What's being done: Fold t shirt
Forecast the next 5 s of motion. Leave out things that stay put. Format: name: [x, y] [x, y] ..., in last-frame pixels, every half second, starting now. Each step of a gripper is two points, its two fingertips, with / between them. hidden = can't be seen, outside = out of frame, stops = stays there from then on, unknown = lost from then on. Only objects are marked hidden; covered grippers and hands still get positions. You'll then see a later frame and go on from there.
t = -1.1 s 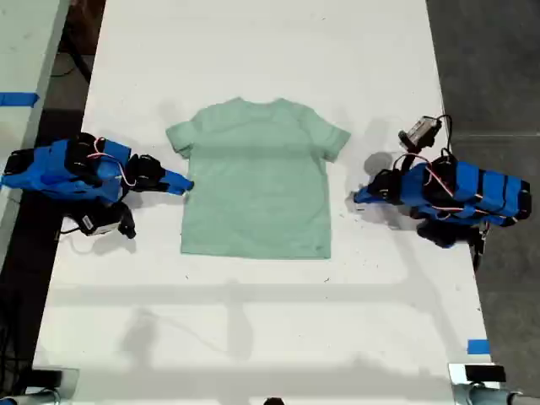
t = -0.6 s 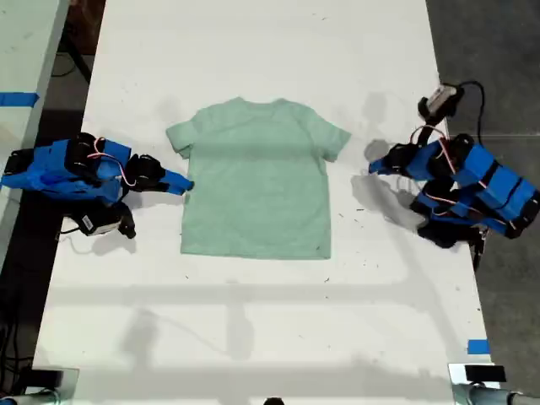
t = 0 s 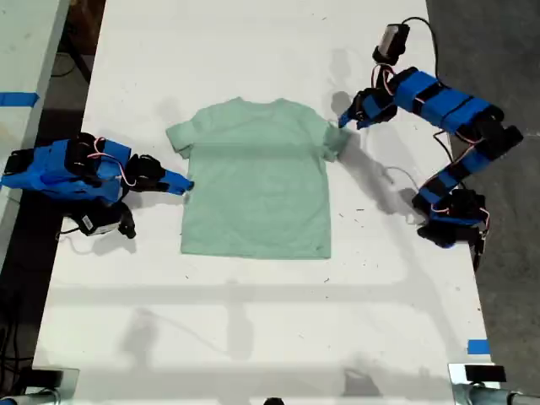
robot's right gripper: [356, 120]/[367, 123] [349, 133]/[353, 134] [313, 130]/[315, 130] [273, 161]/[276, 160] [324, 143]/[325, 143] [362, 189]/[363, 189] [361, 193]/[362, 193] stops

